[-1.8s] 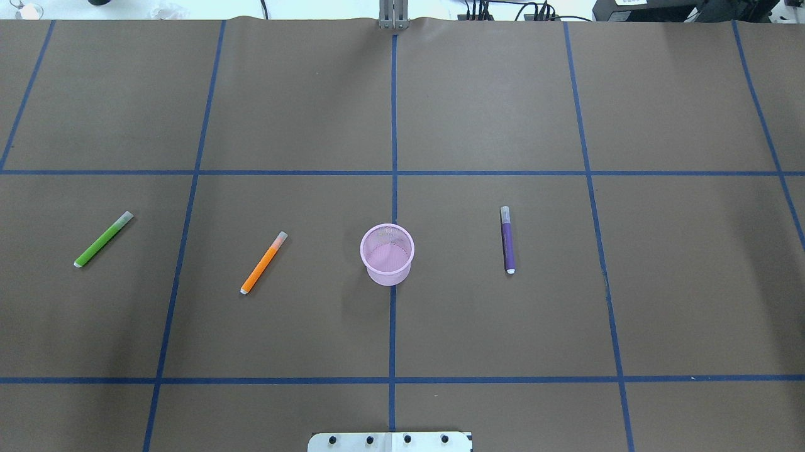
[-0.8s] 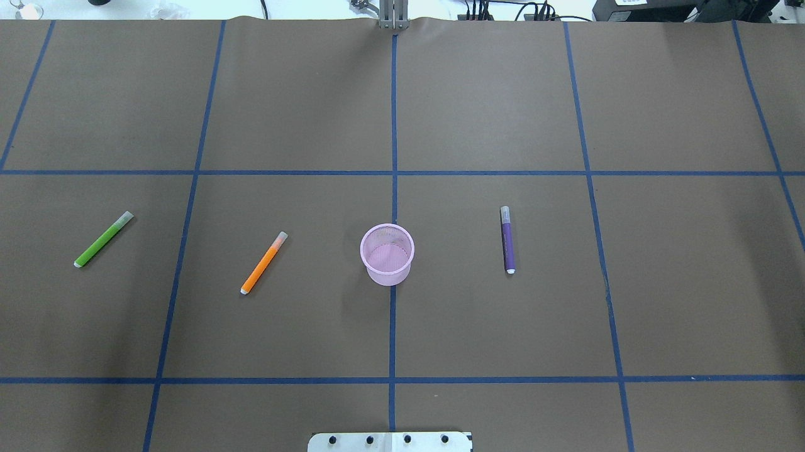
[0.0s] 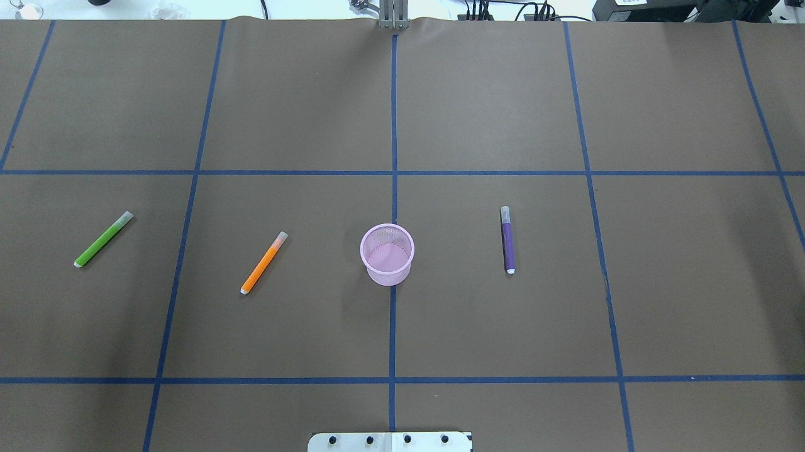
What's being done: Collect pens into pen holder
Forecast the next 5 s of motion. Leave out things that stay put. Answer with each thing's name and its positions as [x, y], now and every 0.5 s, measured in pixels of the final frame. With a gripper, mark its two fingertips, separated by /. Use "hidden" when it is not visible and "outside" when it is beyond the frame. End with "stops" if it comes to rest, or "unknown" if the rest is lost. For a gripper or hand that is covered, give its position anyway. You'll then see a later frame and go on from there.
robot's right gripper: outside outside outside outside outside outside outside outside outside outside [721, 157]/[729, 158]

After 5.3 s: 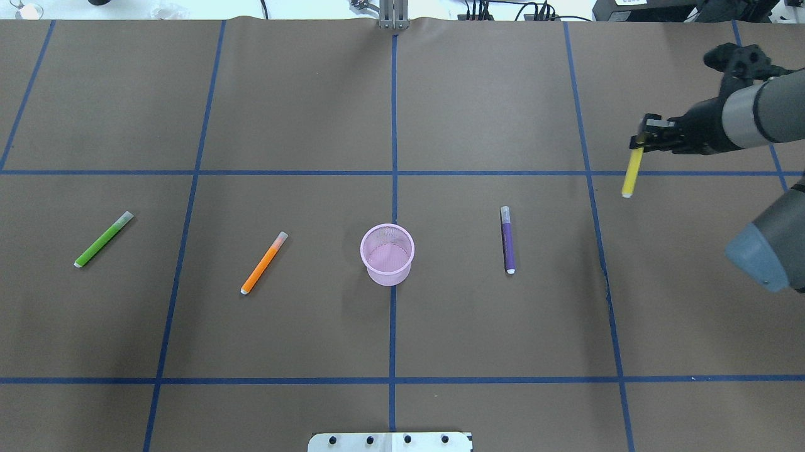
yellow pen: [634, 164] [524, 166] [466, 185] [416, 208] [405, 220] [399, 231] [392, 243] stops
robot's left gripper: outside outside outside outside outside outside outside outside/[27, 178] [76, 176]/[117, 184] [179, 206]/[219, 220] [244, 232]/[277, 251]
robot's right gripper: [626, 144]/[634, 146] [515, 143]/[523, 147] [449, 168]/[458, 172] [415, 195]/[424, 198] [396, 196]/[405, 199] [395, 204]/[406, 208] [384, 200]/[424, 215] [429, 189]/[480, 206] [501, 186]/[553, 197] [571, 196]/[622, 202] [602, 195]/[653, 200]

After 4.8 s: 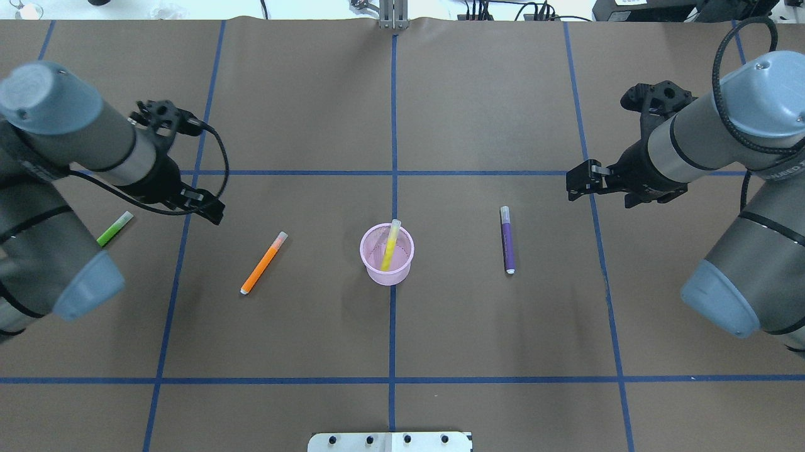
orange pen: [264, 262] [264, 262] [264, 262] [264, 262] [264, 262] [264, 262] [262, 262] [281, 260] [335, 238] [370, 208] [380, 210]
robot's left gripper: [221, 228]/[258, 246] [265, 228]/[293, 246] [267, 231]/[292, 249] [258, 237]/[282, 254] [257, 240]/[279, 255] [259, 244]/[276, 256] [263, 249]/[271, 254] [285, 250]/[292, 254] [339, 222]/[346, 226] [379, 183]/[387, 188] [374, 202]/[383, 208]
robot's right gripper: [590, 194]/[642, 200] [606, 195]/[658, 200] [607, 195]/[659, 200] [607, 195]/[659, 200] [606, 194]/[658, 199] [603, 192]/[655, 197] [602, 191]/[654, 196] [604, 188]/[655, 193] stops

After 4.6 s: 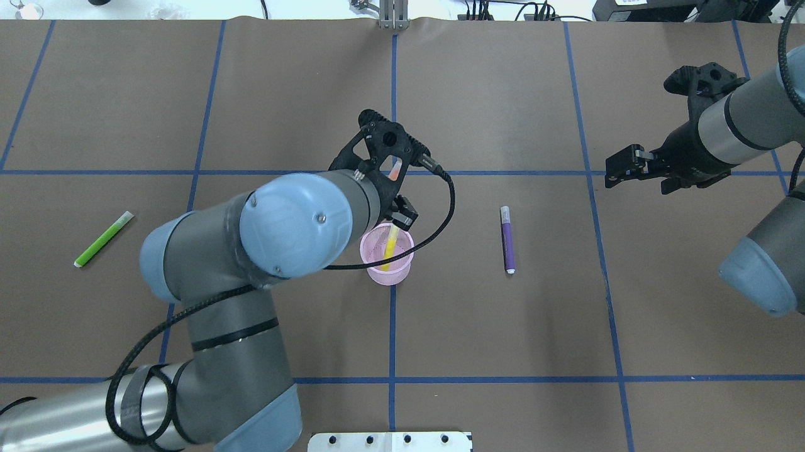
orange pen: [379, 200] [381, 214] [383, 229] [386, 244] stops
robot's left gripper: [382, 184]/[390, 190] [377, 206]/[385, 212] [391, 209]/[399, 215] [390, 209]/[403, 219] [370, 189]/[415, 221] [268, 179]/[316, 208] [186, 192]/[237, 212] stops
robot's right gripper: [608, 184]/[659, 189] [607, 184]/[659, 190] [607, 184]/[658, 189] [607, 184]/[659, 190] [579, 178]/[629, 186] [520, 186]/[567, 196] [496, 210]/[539, 222] [493, 213]/[534, 224] [498, 226]/[527, 231] [493, 233]/[519, 236] [500, 238]/[511, 239]

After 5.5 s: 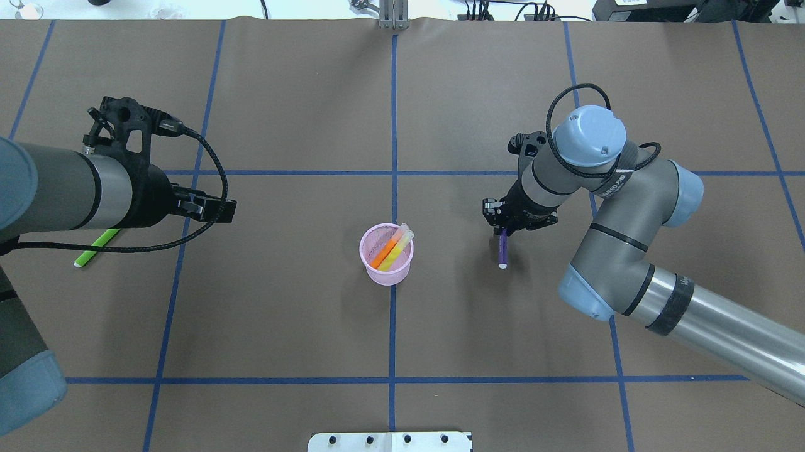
purple pen: [503, 234] [488, 207] [465, 203] hidden hidden hidden hidden hidden hidden [376, 244] [376, 244]
robot's left gripper: [179, 191]/[232, 207] [173, 194]/[226, 211] [157, 198]/[209, 214] [151, 203]/[202, 219] [150, 204]/[201, 220] [150, 205]/[201, 220] [150, 204]/[201, 220] [150, 204]/[201, 219] [144, 201]/[194, 219] [90, 184]/[136, 213] [66, 185]/[101, 217]
robot's right gripper: [498, 232]/[506, 233] [484, 199]/[493, 201] [458, 198]/[468, 201] [427, 198]/[436, 201] [399, 203]/[409, 206] [387, 207]/[397, 209] [385, 212]/[395, 214] [371, 211]/[405, 216] [371, 206]/[424, 212] [426, 197]/[481, 202] [487, 199]/[543, 205]

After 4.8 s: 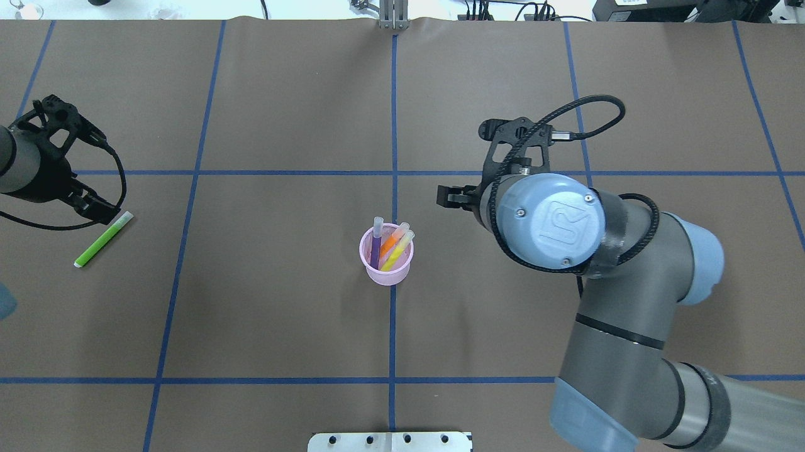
green pen: [103, 239] [103, 239] [103, 239] [103, 239] [103, 239] [103, 239] [103, 239] [110, 238] [135, 234] [160, 231] [248, 220]
robot's left gripper: [71, 182]/[110, 214] [70, 191]/[104, 221] [81, 203]/[111, 231] [91, 200]/[119, 227] [92, 204]/[120, 229] [95, 212]/[118, 232] [104, 218]/[123, 236] [106, 221]/[122, 237] [113, 227]/[118, 232] [145, 217]/[150, 222] [261, 208]/[266, 213]
robot's right gripper: [465, 196]/[520, 202] [518, 196]/[573, 203] [585, 181]/[642, 185] [659, 167]/[716, 171] [713, 165]/[768, 168] [717, 165]/[771, 169] [717, 165]/[771, 168] [716, 163]/[771, 167] [715, 161]/[770, 165] stops

